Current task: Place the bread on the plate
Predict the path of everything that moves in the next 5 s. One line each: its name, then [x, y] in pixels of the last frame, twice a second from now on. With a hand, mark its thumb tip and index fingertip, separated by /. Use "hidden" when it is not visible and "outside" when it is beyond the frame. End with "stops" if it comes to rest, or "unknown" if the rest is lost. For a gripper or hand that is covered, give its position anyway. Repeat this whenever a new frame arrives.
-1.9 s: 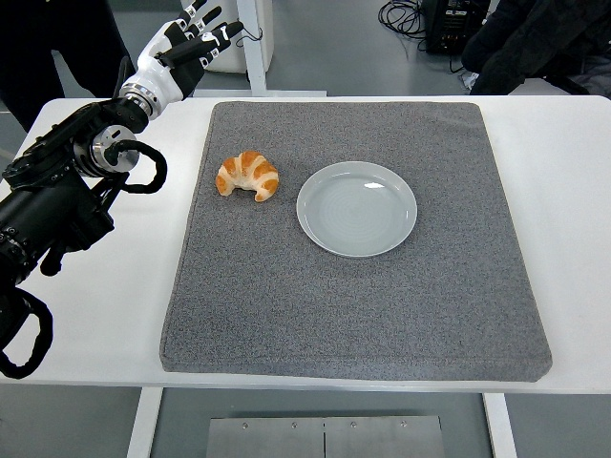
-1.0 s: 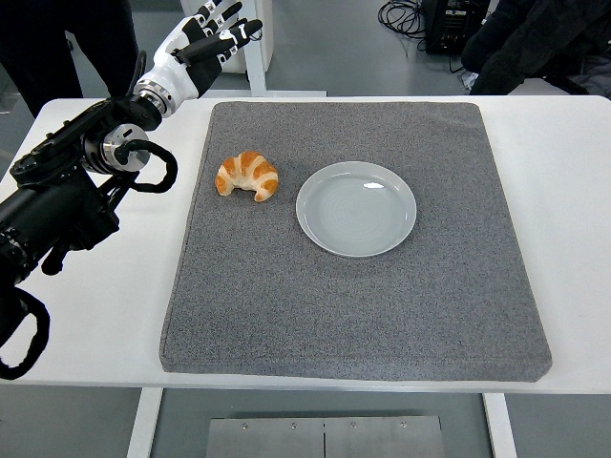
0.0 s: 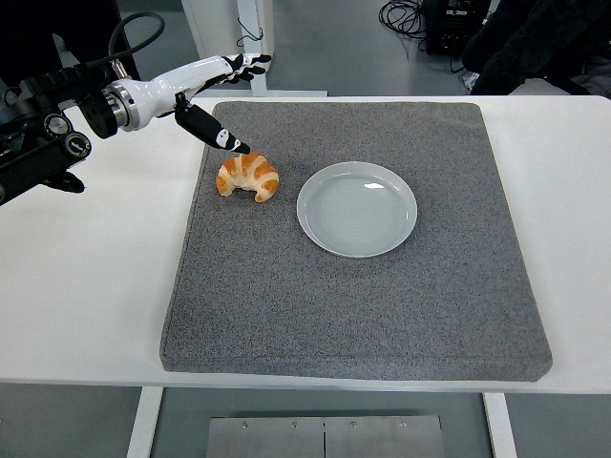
croissant: [247, 176] [247, 176] [247, 176] [247, 176] [247, 176] [251, 176] [256, 163] [266, 104] [287, 47] [344, 45] [369, 52]
white and black robot hand: [249, 151]/[270, 58] [217, 192]/[259, 115] [228, 197]/[268, 126] [247, 196]/[284, 126] [250, 197]/[283, 127] [252, 195]/[279, 149] [257, 181]/[280, 153] [270, 123]/[293, 93] [292, 68]/[319, 34] [345, 66]/[380, 32] [369, 73]/[407, 41]

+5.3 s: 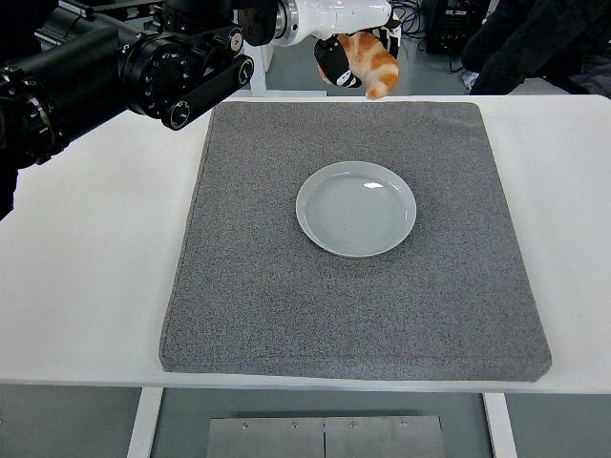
croissant: [359, 63] [367, 120] [368, 158] [355, 191] [350, 206] stops
white and black robot hand: [360, 84]/[396, 54] [366, 139]/[401, 114] [367, 175]/[401, 153] [353, 205]/[387, 185] [348, 218]/[380, 199] [345, 224]/[378, 204] [343, 225]/[378, 203] [338, 229]/[403, 173] [370, 206]/[436, 137] [409, 159]/[469, 65] [394, 93]/[419, 13]

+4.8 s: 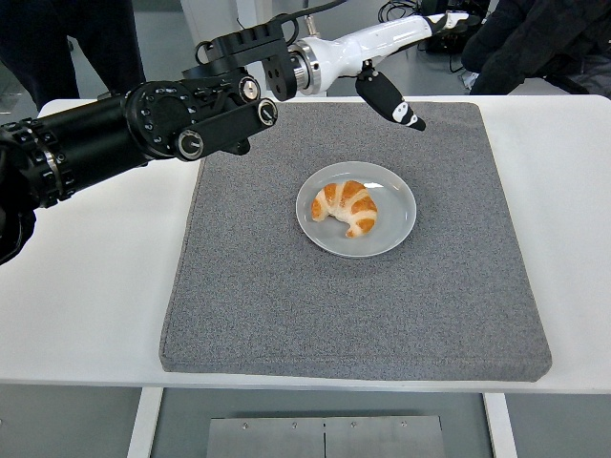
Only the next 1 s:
white and black robot hand: [424, 127]/[479, 20] [361, 54]/[351, 6] [304, 44]/[263, 10]

